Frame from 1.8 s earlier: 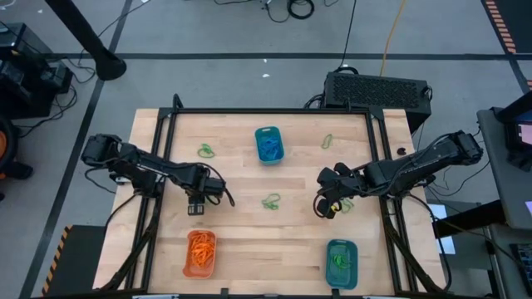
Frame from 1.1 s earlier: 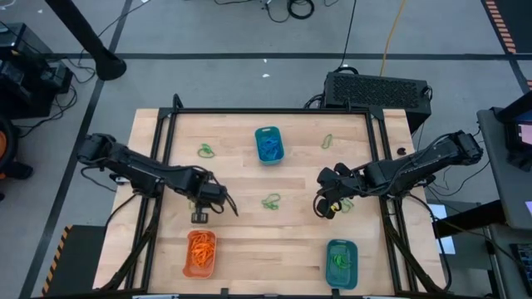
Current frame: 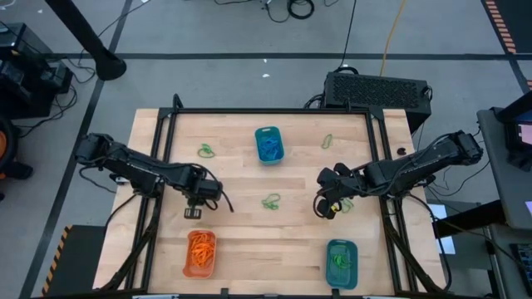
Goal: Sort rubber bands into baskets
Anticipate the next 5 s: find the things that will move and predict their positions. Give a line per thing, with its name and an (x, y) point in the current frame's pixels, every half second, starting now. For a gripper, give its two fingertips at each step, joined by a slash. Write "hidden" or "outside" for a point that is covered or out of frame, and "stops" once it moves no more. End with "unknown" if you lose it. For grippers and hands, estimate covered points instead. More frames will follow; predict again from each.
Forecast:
green rubber band: hidden hidden hidden (195, 203) (195, 203) (195, 203) (195, 203) hidden (279, 230) (311, 248) (337, 261)
robot's left gripper: (202, 196)/(201, 200) (200, 191)/(199, 200) (204, 194)/(203, 199) (214, 202)/(214, 202) (212, 200)/(211, 209) (208, 197)/(208, 207) (209, 196)/(209, 196) (237, 219)/(237, 219) (279, 238)/(279, 238) (326, 265)/(326, 265) (336, 267)/(336, 267)
robot's right gripper: (318, 193)/(318, 193) (317, 193)/(317, 193) (316, 193)/(316, 193) (316, 193)/(316, 193) (316, 193)/(316, 193) (315, 193)/(315, 193) (315, 193)/(315, 193) (315, 193)/(315, 193) (315, 193)/(315, 193) (322, 203)/(322, 203) (341, 211)/(341, 211)

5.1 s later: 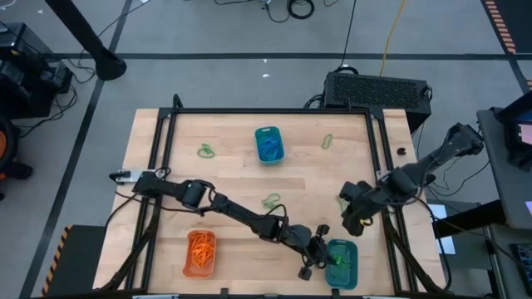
robot's left gripper: (337, 264)/(337, 264) (338, 261)/(336, 263) (338, 255)/(332, 267) (337, 252)/(329, 268) (316, 236)/(308, 251) (255, 170)/(251, 186) (231, 152)/(231, 167) (231, 157)/(232, 171) (237, 156)/(237, 171) stops
robot's right gripper: (343, 216)/(343, 216) (347, 230)/(347, 230) (346, 230)/(346, 230) (346, 228)/(346, 228) (352, 211)/(352, 211) (342, 196)/(342, 196) (318, 179)/(318, 179) (338, 192)/(338, 192) (341, 201)/(344, 198) (340, 209)/(346, 204) (343, 207)/(346, 205)

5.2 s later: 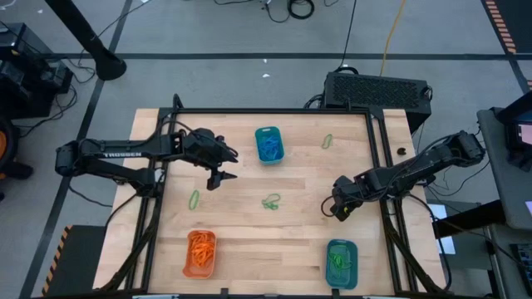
green rubber band: hidden (318, 219) (325, 240) (332, 260) (333, 261) stops
robot's left gripper: (238, 162)/(237, 177) (238, 167)/(236, 182) (239, 170)/(236, 186) (241, 170)/(238, 185) (236, 172)/(233, 187) (215, 166)/(216, 180) (229, 177)/(229, 192) (258, 191)/(257, 207) (264, 197)/(262, 211) (265, 196)/(264, 208) (265, 200)/(264, 206)
robot's right gripper: (344, 206)/(344, 206) (332, 204)/(332, 204) (333, 260)/(333, 260) (346, 266)/(346, 266) (345, 265)/(348, 262) (328, 247)/(331, 242) (292, 220)/(293, 215) (281, 215)/(282, 211) (284, 219)/(285, 215) stops

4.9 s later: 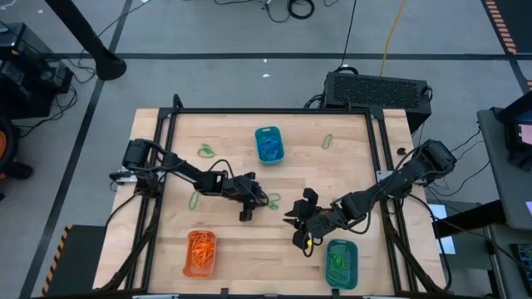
green rubber band: (271, 199) (269, 198) (269, 202) (269, 209) (269, 212) (270, 212) (273, 217) (303, 243) (323, 256) (332, 257) (333, 258)
robot's left gripper: (265, 200)/(264, 207) (264, 204)/(264, 207) (266, 207)/(265, 207) (265, 216)/(265, 216) (266, 218)/(266, 218) (268, 216)/(268, 216) (266, 215)/(266, 217) (262, 206)/(260, 216) stops
robot's right gripper: (284, 219)/(285, 215) (284, 219)/(285, 215) (284, 219)/(285, 215) (272, 218)/(274, 207) (269, 221)/(269, 208) (269, 218)/(269, 212) (270, 217)/(270, 216) (292, 239)/(292, 239) (330, 265)/(330, 265) (337, 261)/(337, 261) (339, 259)/(342, 255)

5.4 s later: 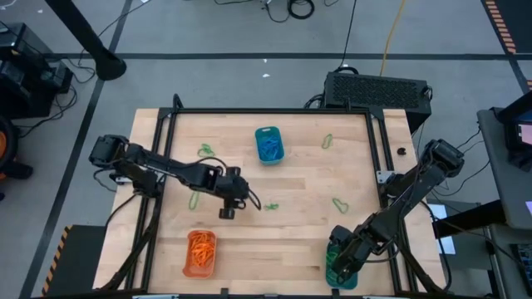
green rubber band: (206, 151) hidden hidden hidden hidden (206, 151) hidden hidden hidden hidden (217, 159)
robot's left gripper: (244, 193)/(243, 203) (221, 168)/(221, 177) (203, 156)/(206, 165) (202, 144)/(206, 150) (203, 143)/(208, 149) (203, 143)/(207, 148) (205, 146)/(207, 148) (213, 145)/(213, 145) (202, 148)/(202, 149) (211, 150)/(212, 152) (212, 151)/(214, 159)
robot's right gripper: (342, 265)/(347, 257) (336, 262)/(338, 254) (318, 266)/(318, 256) (317, 264)/(317, 254) (316, 262)/(316, 253) (316, 262)/(316, 253) (315, 264)/(316, 254) (315, 263)/(315, 254) (312, 260)/(313, 251) stops

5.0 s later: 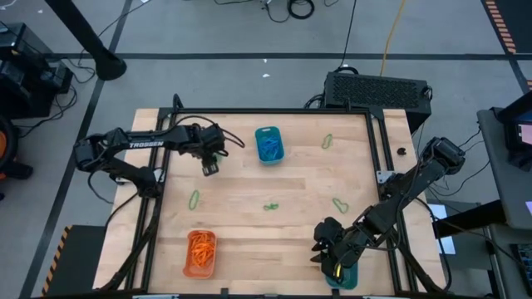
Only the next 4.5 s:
robot's left gripper: (212, 151)/(214, 159) (214, 154)/(216, 162) (216, 154)/(218, 162) (217, 156)/(217, 157) (216, 152)/(216, 153) (213, 155)/(215, 162) (213, 156)/(215, 164) (215, 157)/(217, 164) (215, 160)/(215, 160) (226, 163)/(226, 163)

